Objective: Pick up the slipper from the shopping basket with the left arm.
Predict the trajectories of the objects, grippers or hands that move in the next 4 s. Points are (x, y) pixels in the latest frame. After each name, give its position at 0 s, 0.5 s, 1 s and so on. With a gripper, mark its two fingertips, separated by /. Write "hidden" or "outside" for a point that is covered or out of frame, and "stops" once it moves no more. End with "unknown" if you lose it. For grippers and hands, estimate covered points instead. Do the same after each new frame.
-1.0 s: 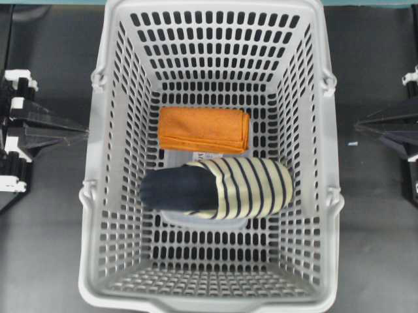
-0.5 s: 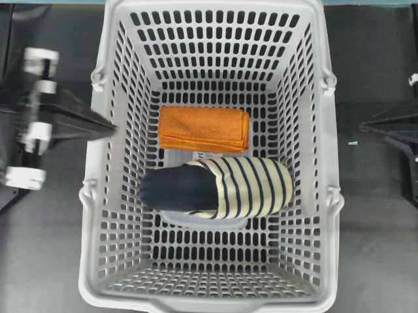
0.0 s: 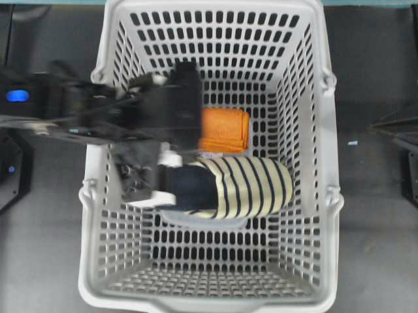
striped slipper with navy insole: (216, 188) (216, 188) (216, 188) (215, 187) (208, 186) (215, 177) (222, 168) (222, 168) (214, 165)
robot's left gripper: (205, 156)/(205, 161) (240, 172)/(239, 179) (249, 163)/(246, 215) (238, 174)/(237, 222) (235, 189)/(235, 196) (242, 172)/(242, 181) (257, 163)/(258, 172) (256, 163)/(257, 172) (248, 160)/(249, 168)

